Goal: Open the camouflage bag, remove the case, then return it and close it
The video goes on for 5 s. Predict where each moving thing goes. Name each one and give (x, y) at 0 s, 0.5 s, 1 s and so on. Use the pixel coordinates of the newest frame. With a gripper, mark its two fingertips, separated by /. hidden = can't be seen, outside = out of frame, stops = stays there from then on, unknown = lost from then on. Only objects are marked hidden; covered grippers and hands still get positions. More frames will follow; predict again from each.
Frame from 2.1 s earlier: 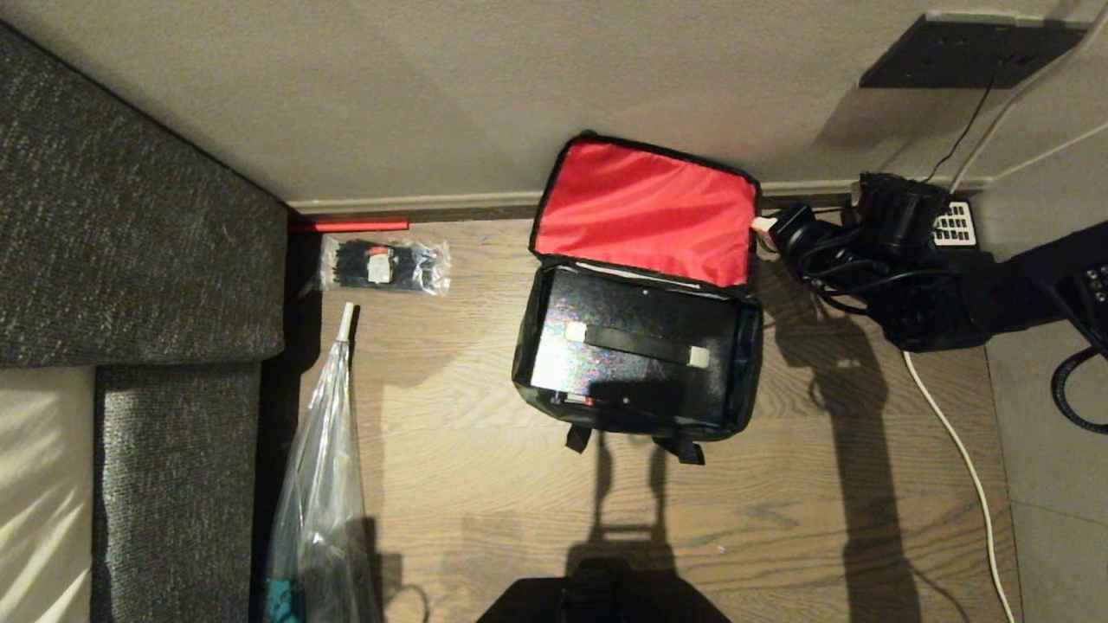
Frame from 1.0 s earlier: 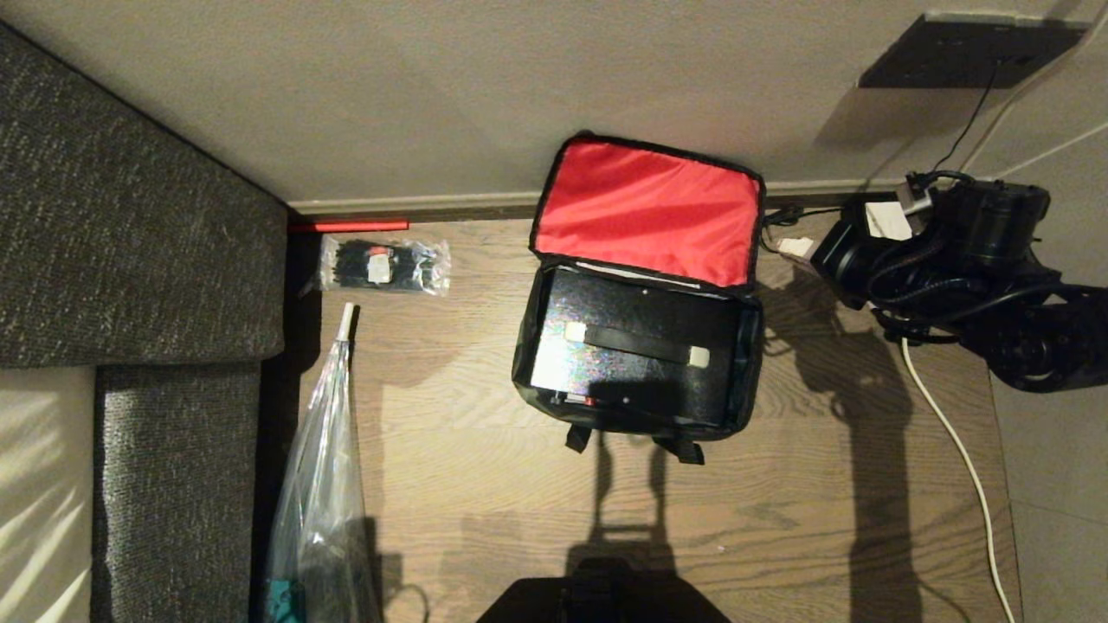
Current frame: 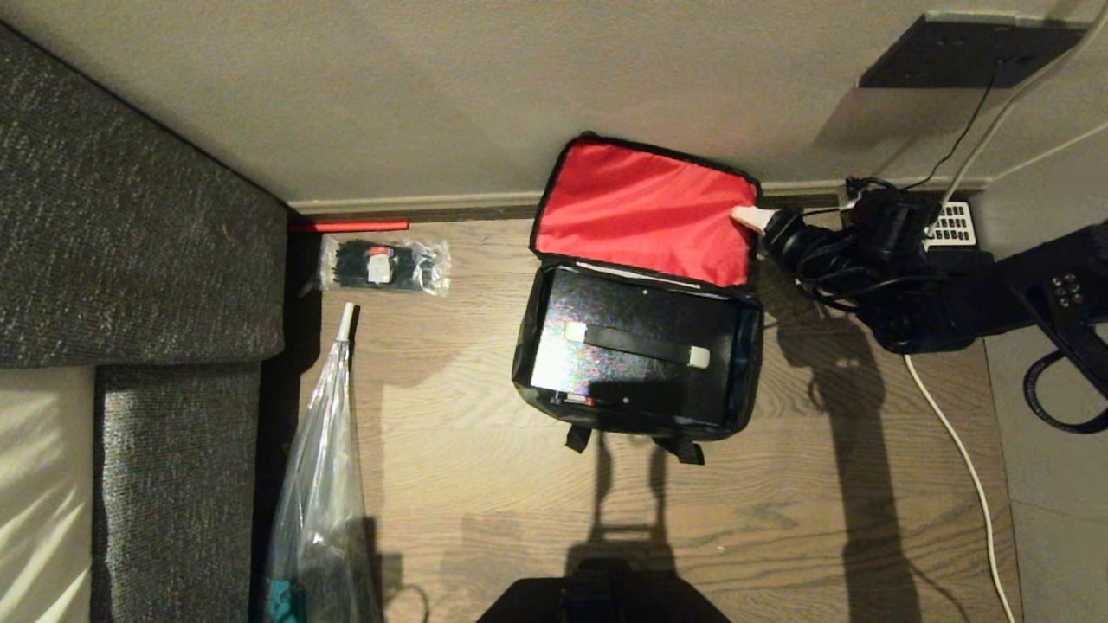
camouflage bag: (642, 291) (642, 291) (643, 291) (646, 292) (651, 297) (651, 314) (644, 335) (640, 341) stops
robot's right gripper: (730, 211)/(755, 242) (724, 207)/(739, 230) (733, 219)/(734, 221) (737, 244)/(738, 245) (742, 270)/(744, 270) (746, 283)/(748, 283) (748, 312)/(750, 312) (741, 343)/(758, 331) (759, 433)/(775, 401) (822, 473)/(829, 443) (943, 506)/(944, 505)

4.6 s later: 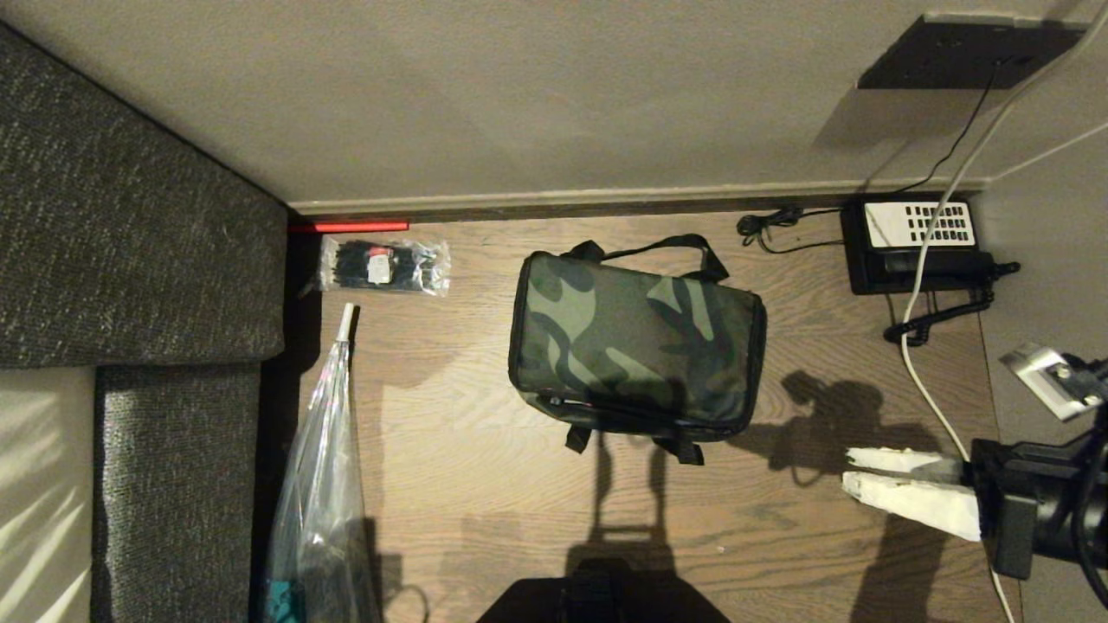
camouflage bag: (635, 344) (635, 344) (635, 344) (635, 344) (635, 345) (633, 353) (628, 374) (623, 396) (619, 417) (617, 442) (616, 466)
robot's right gripper: (842, 485)/(846, 458) (976, 524)/(978, 523) outside outside stops

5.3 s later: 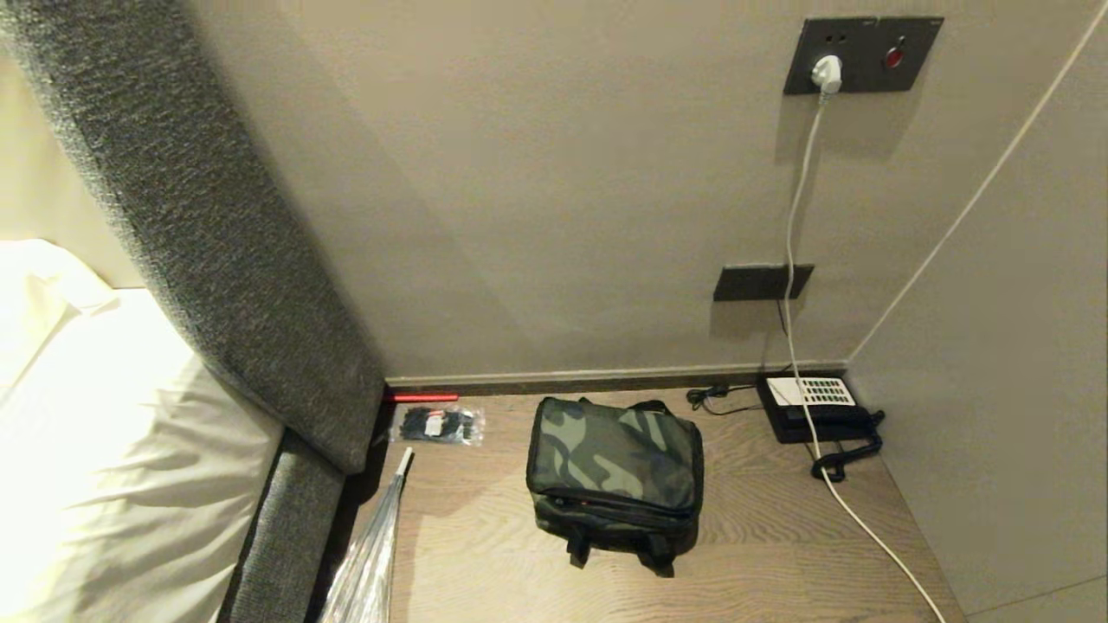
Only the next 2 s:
camouflage bag: (615, 479) (615, 504) (615, 528) (615, 545) (615, 547)

